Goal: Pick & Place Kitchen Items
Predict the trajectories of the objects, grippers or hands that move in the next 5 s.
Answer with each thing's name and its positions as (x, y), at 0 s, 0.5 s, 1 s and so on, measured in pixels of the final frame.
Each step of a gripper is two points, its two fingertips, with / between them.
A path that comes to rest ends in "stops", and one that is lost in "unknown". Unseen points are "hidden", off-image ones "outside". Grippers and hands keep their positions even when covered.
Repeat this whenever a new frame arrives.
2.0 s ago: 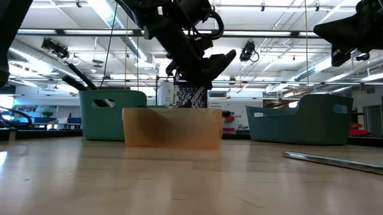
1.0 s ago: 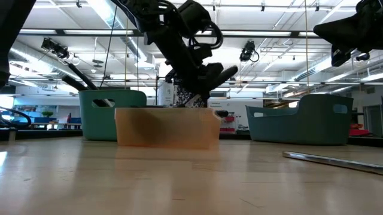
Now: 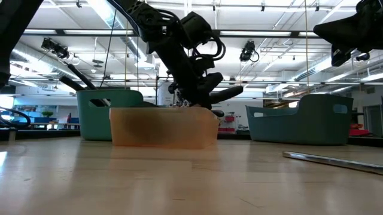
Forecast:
black-handled utensil: (194, 109) (195, 114) (203, 116) stops
robot's left gripper: (208, 108)/(211, 109) (208, 109)/(212, 110) (205, 83)/(210, 83) outside outside (115, 25)/(115, 25) (113, 34)/(113, 33) (113, 36)/(113, 35) stops
robot's right gripper: (314, 29)/(313, 30) (314, 29)/(313, 30) (314, 29)/(313, 30) (314, 29)/(313, 30) (314, 28)/(313, 29) (316, 30)/(316, 31) (311, 28)/(311, 29) (332, 64)/(319, 64) (321, 102)/(283, 92) (340, 133)/(296, 121) (362, 155)/(313, 143)

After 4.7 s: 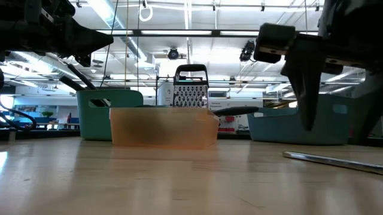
silver table knife: (355, 165) (354, 165) (353, 165) (352, 165) (354, 166) (344, 174) (299, 168) (275, 171) (256, 165) (237, 159) (218, 153)
robot's left gripper: (113, 38)/(113, 38) (113, 38)/(113, 38) (113, 39)/(113, 39) (113, 40)/(113, 39) (113, 41)/(113, 40) (113, 40)/(113, 40) (113, 39)/(113, 39) (137, 16)/(136, 13) (171, 46)/(166, 32) (167, 119)/(160, 114) (153, 157)/(145, 160)
robot's right gripper: (355, 141)/(308, 130) (356, 155)/(309, 142) (355, 160)/(309, 147) (363, 164)/(324, 153) outside/(347, 180) (370, 185)/(350, 184) (326, 177)/(316, 178) (322, 192)/(312, 194) (294, 186)/(287, 188) (242, 157)/(238, 159) (235, 149)/(231, 151)

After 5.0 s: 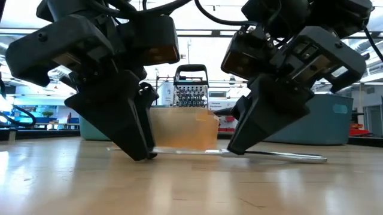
silver table knife: (218, 153) (224, 146) (225, 143) (222, 142) (220, 140) (217, 139) (217, 138) (230, 133) (253, 113) (255, 36) (272, 6)
robot's left gripper: (153, 157)/(145, 160) (154, 158)/(151, 159) (154, 159)/(151, 160) (156, 159)/(153, 159) (159, 151)/(157, 152) (160, 150)/(157, 151) (150, 153)/(145, 153) (117, 110)/(106, 106) outside (99, 27)/(99, 27) (103, 17)/(103, 17)
robot's right gripper: (235, 149)/(231, 151) (227, 139)/(224, 141) (232, 134)/(225, 139) (268, 136)/(250, 149) (262, 154)/(250, 159) (249, 158)/(247, 158) (249, 158)/(246, 158) (257, 145)/(254, 146) (252, 121)/(248, 123) (235, 43)/(231, 48) outside

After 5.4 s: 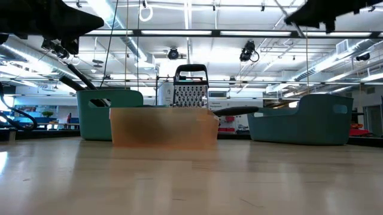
green plastic basket: (300, 121) (300, 121) (300, 121) (300, 121) (302, 121) (303, 121) (305, 121) (306, 121) (306, 121) (307, 121) (309, 121)
silver table knife: (287, 16) (295, 61) (292, 83) (290, 105) hidden hidden hidden hidden hidden hidden hidden
robot's right gripper: (282, 21)/(284, 23) (297, 66)/(298, 66) (301, 90)/(303, 89) (303, 106)/(303, 105) (306, 120)/(306, 119) (313, 137)/(314, 136) (318, 140)/(318, 137) (313, 118)/(314, 114) (310, 70)/(308, 72) (345, 79)/(339, 82) (339, 97)/(333, 98)

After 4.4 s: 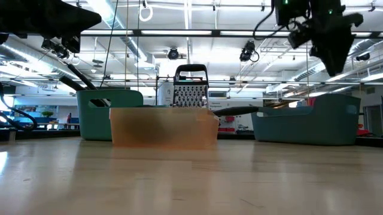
green plastic basket: (306, 121) (309, 121) (312, 121) (313, 120) (312, 120) (311, 119) (317, 118) (324, 118) (330, 117) stops
robot's left gripper: (100, 16)/(100, 16) (100, 16)/(100, 16) (100, 16)/(100, 16) (100, 16)/(100, 16) (100, 16)/(100, 16) (100, 16)/(100, 15) (100, 16)/(100, 15) (100, 16)/(100, 15) (109, 16)/(109, 15) outside outside
robot's right gripper: (338, 73)/(333, 76) (340, 95)/(334, 96) (345, 105)/(342, 105) (340, 105)/(339, 105) (307, 83)/(307, 83) (313, 98)/(312, 98) (325, 93)/(325, 93) (316, 93)/(314, 99) (266, 48)/(266, 54) outside outside

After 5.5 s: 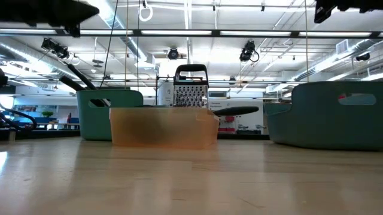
robot's left gripper: (99, 8)/(99, 8) (97, 28)/(97, 28) (100, 37)/(100, 37) (101, 52)/(101, 52) (101, 58)/(101, 58) (97, 56)/(97, 56) (99, 58)/(98, 58) (101, 60)/(101, 60) (101, 58)/(101, 58) stops
robot's right gripper: outside (301, 12)/(301, 12) (301, 21)/(301, 21) (298, 35)/(298, 35) (295, 42)/(295, 42) (297, 42)/(296, 43) (300, 32)/(299, 33) (295, 40)/(294, 41) (300, 33)/(298, 34) (302, 27)/(300, 28) (294, 34)/(294, 36)

